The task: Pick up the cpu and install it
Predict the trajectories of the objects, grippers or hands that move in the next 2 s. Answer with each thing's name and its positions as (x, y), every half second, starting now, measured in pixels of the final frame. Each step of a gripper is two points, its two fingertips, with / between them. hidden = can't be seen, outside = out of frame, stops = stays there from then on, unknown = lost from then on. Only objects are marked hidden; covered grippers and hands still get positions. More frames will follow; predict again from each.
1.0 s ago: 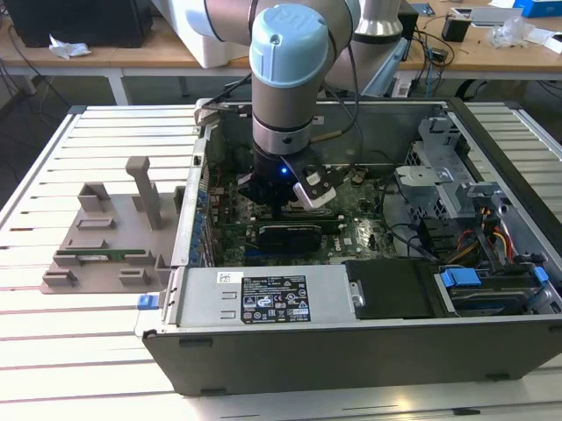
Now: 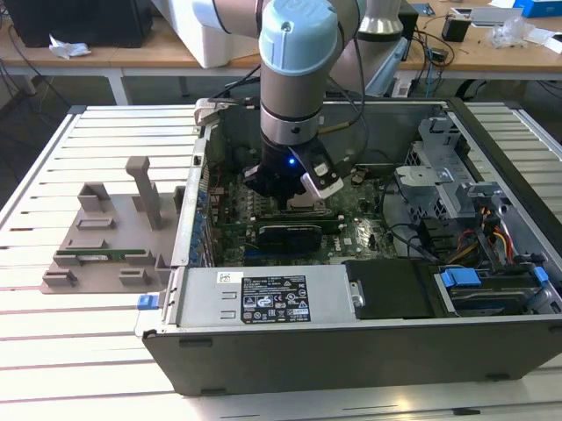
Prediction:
black robot gripper: (282, 210)/(283, 208) (292, 208)/(293, 206) (301, 206)/(302, 203) (303, 193)/(304, 191) (304, 182)/(305, 180)

